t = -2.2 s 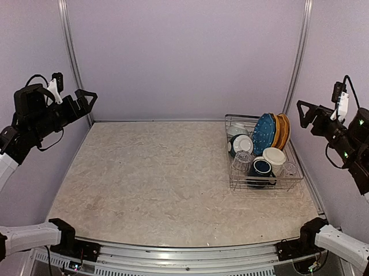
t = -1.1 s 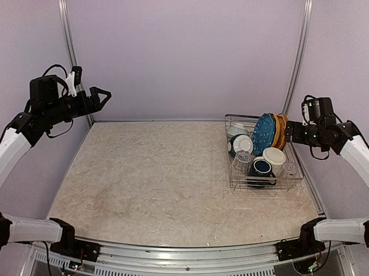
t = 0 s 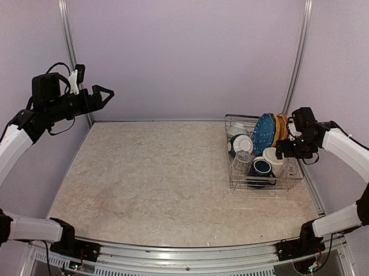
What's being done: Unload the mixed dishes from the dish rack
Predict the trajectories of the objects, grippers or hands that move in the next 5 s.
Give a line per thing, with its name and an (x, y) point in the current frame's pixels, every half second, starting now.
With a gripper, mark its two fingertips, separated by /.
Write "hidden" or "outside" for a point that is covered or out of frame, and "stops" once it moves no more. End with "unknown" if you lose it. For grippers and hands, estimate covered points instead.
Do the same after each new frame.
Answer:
clear drinking glass: (288, 171) (288, 171) (288, 171) (288, 171) (290, 167) (287, 151) (250, 129) (196, 117) (171, 112) (164, 115) (162, 118)
robot's left gripper: (96, 99)/(113, 93) (96, 99)/(113, 93) (99, 101)/(116, 95) (100, 100)/(117, 95) (102, 102)/(119, 96) (108, 105)/(124, 99) (131, 109)/(138, 99) (151, 117)/(150, 106) (154, 117)/(152, 108) (156, 118)/(155, 113) (160, 120)/(160, 120)
robot's right gripper: (276, 154)/(298, 154) (279, 163)/(297, 165) (281, 166)/(298, 169) (281, 169)/(298, 172) (284, 164)/(299, 167) (289, 142)/(303, 146) (250, 123)/(256, 128) (196, 109)/(199, 112) (172, 111)/(174, 115) (168, 112)/(169, 116) (167, 114)/(168, 119)

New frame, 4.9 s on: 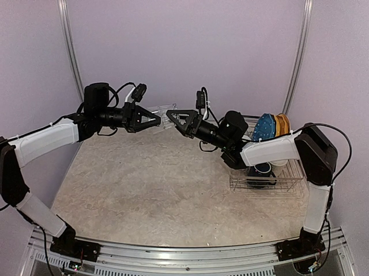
clear drinking glass: (162, 118) (162, 122) (131, 132) (101, 142) (92, 147) (91, 150) stops
robot's left gripper: (160, 121)/(160, 120) (160, 122)/(160, 121) (139, 121)/(140, 120) (104, 138)/(105, 138) (92, 149)/(96, 148) (87, 146)/(103, 140) (82, 114)/(101, 106) (78, 104)/(95, 94) (88, 105)/(105, 96) (92, 106)/(109, 97) (95, 107)/(111, 97)
robot's right gripper: (167, 114)/(168, 118) (169, 115)/(174, 121) (194, 120)/(210, 124) (224, 132)/(247, 132) (236, 139)/(260, 137) (245, 136)/(269, 135) (255, 145)/(279, 144) (268, 155)/(290, 159) (249, 155)/(268, 157) (237, 158)/(256, 157) (232, 160)/(249, 158)

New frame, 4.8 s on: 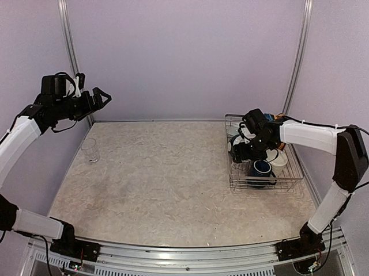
clear drinking glass: (242, 162) (242, 155) (242, 149) (238, 142) (208, 132) (178, 120) (168, 119) (166, 120) (156, 123) (126, 130) (106, 143)
robot's left gripper: (94, 107)/(111, 98) (99, 107)/(114, 97) (107, 111)/(120, 101) (128, 111)/(137, 102) (150, 120)/(151, 108) (156, 121)/(155, 110) (158, 117)/(155, 110) (159, 116)/(159, 115) (156, 120)/(157, 119) (131, 129)/(132, 128) (115, 141)/(115, 141)
robot's right gripper: (233, 160)/(251, 158) (232, 160)/(246, 158) (239, 141)/(254, 140) (243, 133)/(255, 134) (215, 125)/(223, 127) (180, 114)/(186, 114) (171, 114)/(176, 114) (170, 115)/(173, 116) (185, 120)/(199, 122) (209, 121)/(229, 122) (219, 126)/(240, 126)

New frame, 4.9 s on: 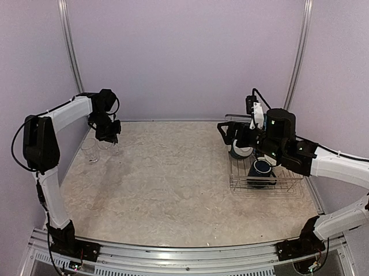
clear drinking glass: (109, 144) (93, 134) (85, 135) (86, 140) stops
robot's left gripper: (116, 142)/(117, 142) (92, 120)/(93, 120) (91, 133)/(92, 133) (89, 136)/(90, 136) (87, 136)/(92, 134) (92, 129)/(106, 124) (97, 110)/(113, 104) (103, 111)/(119, 105) (106, 111)/(121, 106) stops
robot's right gripper: (218, 125)/(239, 126) (221, 126)/(242, 126) (222, 127)/(242, 127) (223, 128)/(243, 129) (223, 128)/(243, 129) (233, 138)/(256, 137) (262, 138)/(286, 140) (260, 129)/(277, 132) (257, 129)/(271, 131) (258, 125)/(275, 127) (259, 129)/(275, 131)

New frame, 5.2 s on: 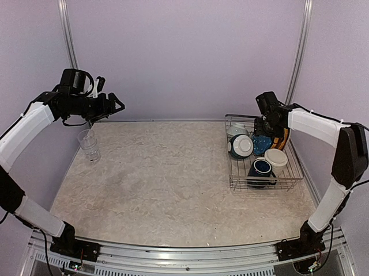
blue polka-dot plate: (264, 135) (263, 135) (261, 135) (260, 134) (261, 132) (265, 121) (253, 116) (220, 117) (198, 120) (187, 121) (176, 124)
robot's left gripper: (109, 113)/(124, 107) (110, 115)/(125, 108) (110, 115)/(125, 108) (111, 116)/(126, 109) (112, 116)/(127, 110) (114, 118)/(129, 112) (120, 119)/(135, 110) (149, 128)/(157, 115) (160, 134)/(164, 122) (161, 134)/(164, 126) (161, 133)/(162, 130)
robot's right gripper: (259, 131)/(275, 132) (259, 129)/(275, 131) (262, 129)/(273, 130) (263, 129)/(267, 130) (263, 129)/(268, 129) (269, 119)/(273, 119) (269, 103)/(273, 104) (232, 116)/(235, 118) (201, 123)/(203, 125) (193, 121)/(195, 124) (189, 122)/(190, 125)

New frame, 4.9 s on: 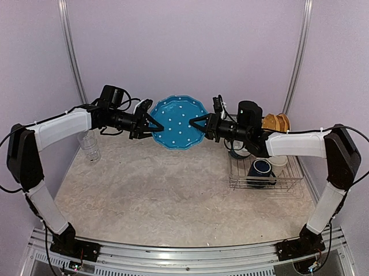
blue polka-dot plate: (179, 122) (163, 131) (143, 142) (140, 144) (137, 150) stops
robot's left gripper: (161, 132)/(163, 129) (151, 139)/(153, 136) (128, 149)/(131, 146) (126, 149)/(129, 147) (116, 155)/(123, 152) (113, 146)/(127, 142) (122, 116)/(138, 112) (125, 112)/(138, 107) (125, 111)/(138, 106) (126, 112)/(139, 107) (128, 117)/(142, 110)
robot's right gripper: (190, 122)/(191, 125) (191, 119)/(200, 130) (206, 121)/(220, 129) (215, 122)/(231, 129) (227, 120)/(245, 126) (240, 128)/(262, 131) (269, 130)/(292, 133) (264, 130)/(283, 133) (266, 129)/(278, 131) (270, 129)/(274, 129) (272, 125)/(276, 125)

